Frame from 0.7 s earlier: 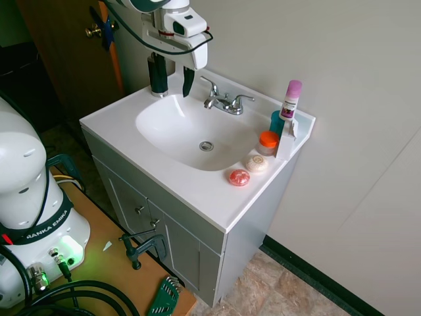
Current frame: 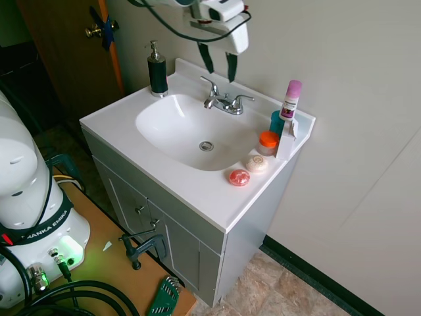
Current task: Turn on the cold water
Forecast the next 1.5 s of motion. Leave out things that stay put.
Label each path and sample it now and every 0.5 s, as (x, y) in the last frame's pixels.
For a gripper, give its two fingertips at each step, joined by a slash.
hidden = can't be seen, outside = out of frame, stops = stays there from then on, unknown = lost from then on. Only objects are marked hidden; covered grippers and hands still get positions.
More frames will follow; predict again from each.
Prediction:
robot gripper: (212, 73)/(231, 82) (241, 85)/(259, 93) (250, 99)/(268, 108) (231, 109)/(248, 118)

